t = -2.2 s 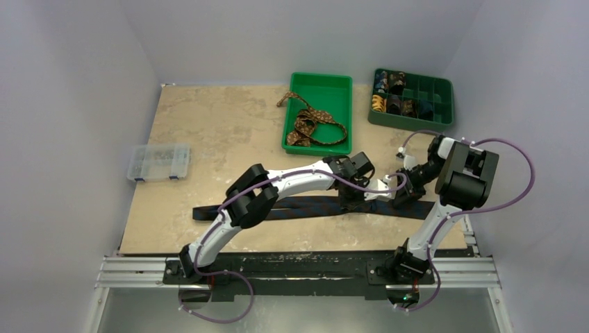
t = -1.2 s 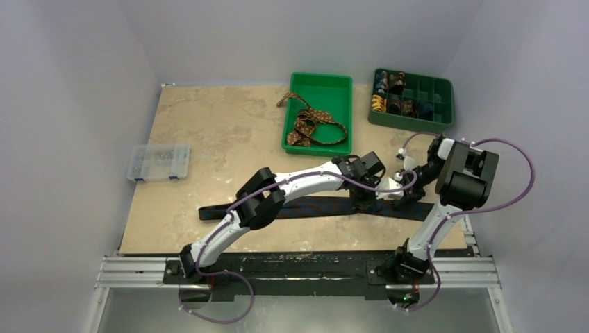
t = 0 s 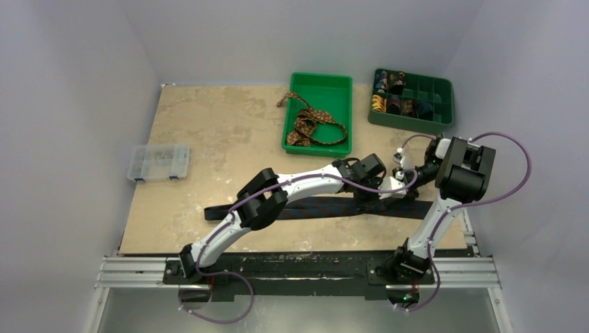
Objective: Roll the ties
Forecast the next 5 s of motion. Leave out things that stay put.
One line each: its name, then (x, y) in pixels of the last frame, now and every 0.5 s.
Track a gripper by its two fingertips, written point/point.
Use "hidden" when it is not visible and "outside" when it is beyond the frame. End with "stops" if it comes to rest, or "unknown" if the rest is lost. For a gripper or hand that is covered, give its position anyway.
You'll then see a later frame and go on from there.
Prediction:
dark navy striped tie: (329, 207) (330, 207) (331, 207) (332, 206) (333, 206) (334, 205) (337, 201) (340, 197) stops
robot's left gripper: (372, 208)/(372, 208) (369, 205)/(370, 212) (306, 182)/(307, 193) (237, 215)/(237, 225) (237, 207)/(237, 215) (236, 211)/(236, 211) (236, 201)/(236, 201) (243, 192)/(243, 192) (248, 193)/(248, 193) (248, 179)/(253, 196) (270, 185)/(270, 205)
robot's right gripper: (385, 204)/(387, 206) (384, 204)/(384, 204) (388, 200)/(388, 200) (392, 200)/(392, 200) (392, 200)/(392, 200) (393, 200)/(393, 200) (398, 199)/(398, 199) (401, 195)/(401, 195) (408, 195)/(408, 195) (408, 198)/(409, 199) (416, 199)/(421, 199)

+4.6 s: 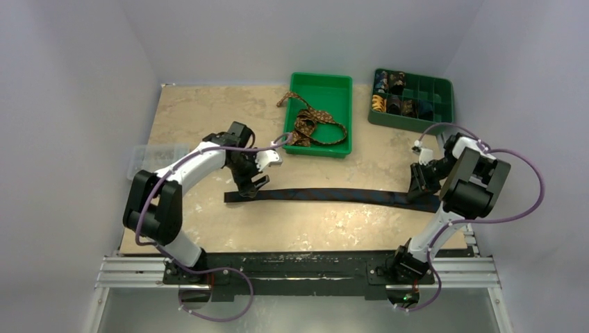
dark navy striped tie: (344, 195) (344, 195) (351, 192) (356, 189) stops
robot's left gripper: (250, 178)/(255, 195) (273, 186)/(272, 205) (280, 182)/(280, 200) (286, 166)/(293, 188) (255, 151)/(266, 176) (251, 191)/(250, 216) (251, 198)/(248, 216) (254, 192)/(251, 211) (254, 192)/(253, 200) (260, 172)/(262, 189) (254, 181)/(262, 193)
robot's right gripper: (407, 199)/(410, 199) (417, 200)/(421, 200) (424, 191)/(428, 191) (419, 163)/(433, 155) (358, 169)/(362, 143) (341, 203)/(335, 182) (337, 195)/(334, 186) (337, 194)/(334, 186) (338, 196)/(335, 186) (366, 157)/(369, 145) (414, 181)/(421, 180)

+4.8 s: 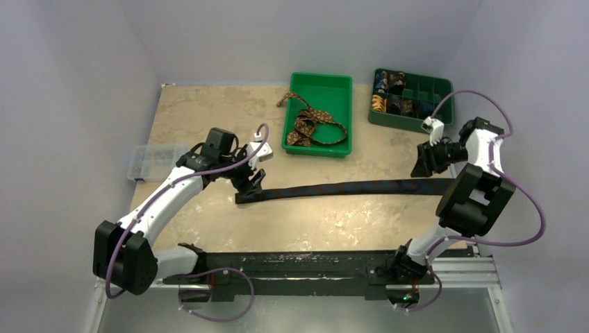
robot's left gripper: (254, 175)/(262, 189) (253, 183)/(262, 194) (254, 184)/(263, 194) (254, 184)/(263, 195) (255, 185)/(264, 196) (253, 185)/(261, 198) (265, 185)/(266, 206) (302, 177)/(302, 201) (308, 195)/(308, 203) (303, 193)/(303, 196) (301, 194)/(300, 202)
robot's right gripper: (410, 174)/(417, 171) (414, 187)/(422, 187) (414, 188)/(420, 188) (412, 186)/(416, 187) (414, 184)/(414, 184) (428, 184)/(428, 184) stops

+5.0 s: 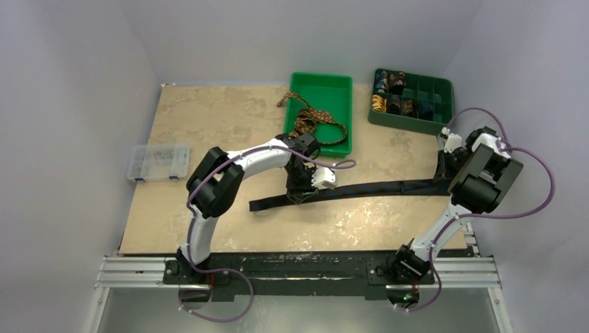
robot's left gripper: (301, 194)/(300, 203) (272, 163)/(279, 171) (268, 204)/(269, 203) (266, 203)/(266, 203) (266, 201)/(266, 201) (265, 177)/(266, 177) (258, 198)/(259, 198) (252, 169)/(258, 192) (255, 190)/(253, 209) (261, 186)/(260, 194) (268, 183)/(267, 190)
robot's right gripper: (433, 183)/(433, 183) (429, 167)/(442, 168) (363, 173)/(366, 171) (359, 190)/(361, 189) (359, 191)/(362, 190) (350, 172)/(355, 163) (328, 189)/(330, 171) (343, 194)/(342, 171) (343, 200)/(341, 179) (344, 199)/(342, 183) (352, 194)/(351, 180)

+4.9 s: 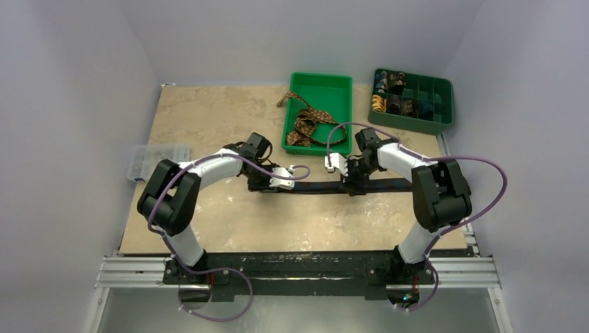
robot's left gripper: (267, 183)/(265, 191) (275, 179)/(273, 194) (243, 125)/(261, 146) (236, 149)/(257, 150) (250, 186)/(265, 181) (250, 175)/(265, 171) (249, 185)/(264, 180) (254, 189)/(264, 185) (261, 184)/(267, 182) (267, 182)/(269, 181) (273, 180)/(273, 180)
robot's right gripper: (351, 195)/(350, 180) (359, 192)/(358, 174) (360, 169)/(367, 145) (318, 140)/(330, 127) (297, 181)/(302, 179) (331, 158)/(333, 158) (334, 154)/(335, 153) (299, 180)/(300, 180) (298, 186)/(299, 186) stops

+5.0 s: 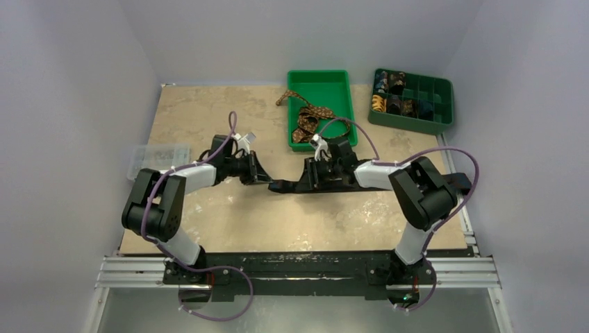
robot's left gripper: (272, 180)/(272, 180) (268, 184)/(268, 184) (266, 185)/(268, 185) (264, 186)/(269, 185) (262, 187)/(268, 185) (263, 187)/(268, 185) (263, 188)/(268, 186) (263, 189)/(268, 187) (272, 187)/(272, 187) (293, 177)/(293, 177) (290, 178)/(290, 178)
robot's right gripper: (295, 189)/(300, 188) (301, 193)/(308, 175) (300, 201)/(302, 185) (300, 196)/(301, 185) (292, 188)/(297, 175) (297, 191)/(297, 191) (295, 193)/(295, 192) (288, 189)/(288, 189) (289, 192)/(289, 192) (288, 191)/(289, 191) (291, 187)/(292, 187)

